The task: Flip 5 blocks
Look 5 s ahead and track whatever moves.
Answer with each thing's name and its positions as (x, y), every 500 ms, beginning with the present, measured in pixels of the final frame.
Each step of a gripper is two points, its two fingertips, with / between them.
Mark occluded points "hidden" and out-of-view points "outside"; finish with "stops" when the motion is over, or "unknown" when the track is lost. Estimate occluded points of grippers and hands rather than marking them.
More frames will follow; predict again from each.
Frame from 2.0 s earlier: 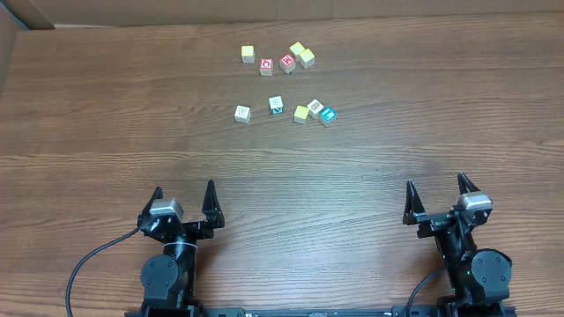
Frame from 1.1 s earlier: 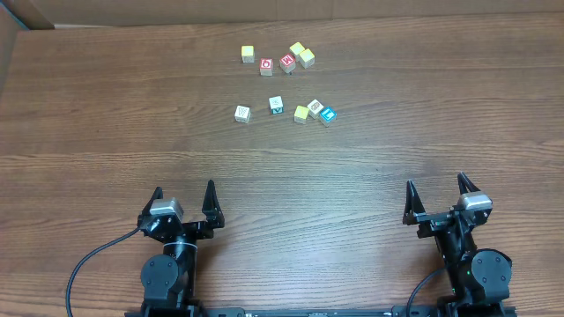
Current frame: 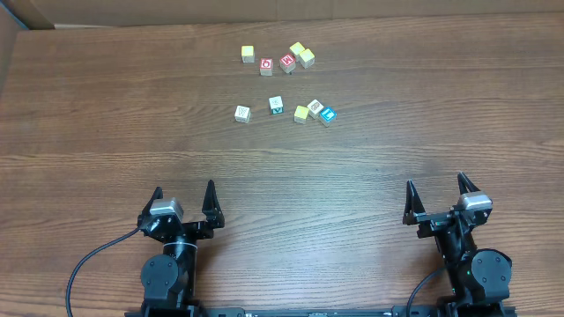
robot's left gripper: (162, 189)/(207, 183) (162, 189)/(207, 183) (162, 189)/(207, 183) (162, 189)/(207, 183) (162, 189)/(207, 183) (161, 187)/(206, 181) (155, 174)/(206, 172) (184, 129)/(231, 125) (198, 121)/(240, 116) (186, 110)/(229, 104) (186, 118)/(227, 110)
robot's right gripper: (410, 181)/(458, 174) (410, 181)/(457, 174) (408, 187)/(454, 178) (471, 156)/(541, 142) (396, 65)/(444, 63) (344, 90)/(377, 94) (315, 99)/(347, 95) (283, 111)/(311, 109) (278, 115)/(303, 116) stops

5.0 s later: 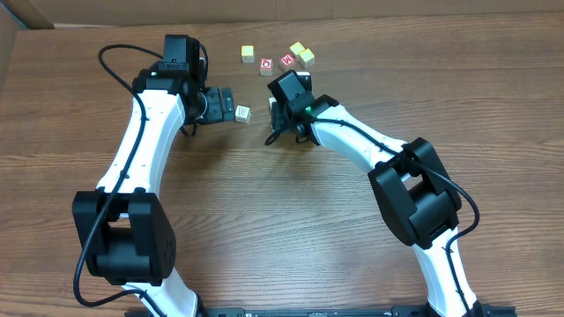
robot's left gripper: (186, 118)/(227, 110) (175, 115)/(213, 100) stops
robot's right gripper: (279, 115)/(304, 115) (270, 100)/(298, 93) (262, 108)/(284, 102) (271, 106)/(279, 104) (295, 102)/(306, 100) (307, 165)/(316, 166) (297, 187)/(324, 190) (300, 190)/(321, 192) stops

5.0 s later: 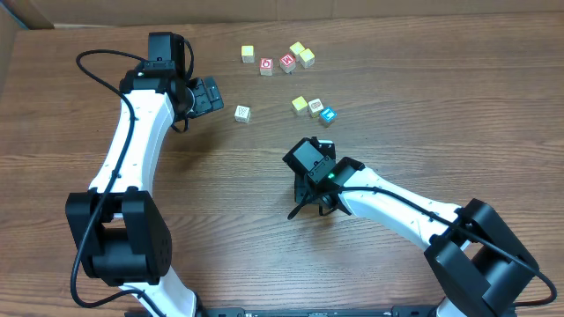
robot's right gripper: (304, 188)/(320, 188) (296, 129)/(324, 127) (315, 98)/(344, 92) (309, 110)/(336, 103) (308, 110)/(330, 104) (313, 114)/(324, 111) (318, 108)/(328, 106) (321, 148)/(332, 147) (295, 179)/(306, 178) (281, 196)/(292, 195) (273, 196)/(300, 193)

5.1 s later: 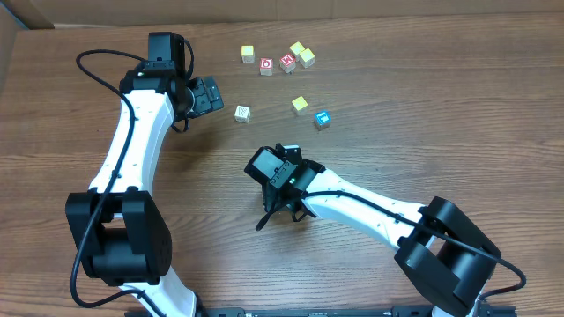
robot's right gripper: (274, 196)/(300, 193) (275, 200)/(275, 200) (283, 209)/(283, 209) (287, 209)/(288, 209) (292, 207)/(294, 207) (264, 196)/(265, 196) (276, 203)/(276, 203) (285, 198)/(285, 198) (291, 197)/(291, 197) (284, 182)/(293, 180) (312, 110)/(342, 107)

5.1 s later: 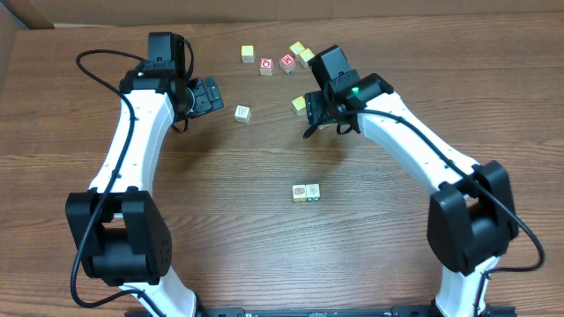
robot's right gripper: (314, 110)/(343, 105) (307, 124)/(332, 115) (311, 122)/(326, 116) (307, 122)/(317, 118) (259, 155)/(270, 153) (261, 195)/(272, 193) (256, 196)/(283, 191) (252, 184)/(255, 184) (252, 199)/(252, 198) (266, 194)/(267, 194) (270, 196)/(270, 196)

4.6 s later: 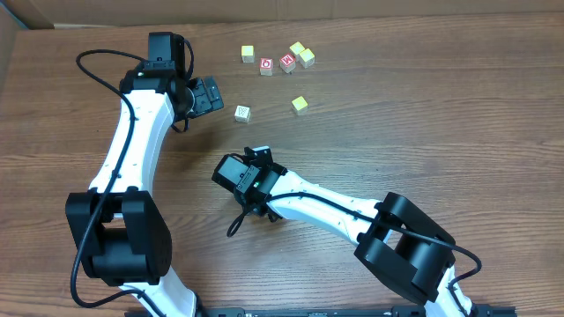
robot's right gripper: (266, 194)/(267, 194) (271, 196)/(272, 196) (276, 194)/(276, 194) (285, 158)/(285, 158) (283, 172)/(283, 172) (287, 179)/(287, 179) (284, 176)/(284, 176) (265, 185)/(265, 185) (272, 190)/(273, 190) (276, 194)/(278, 193) (278, 180)/(279, 180)

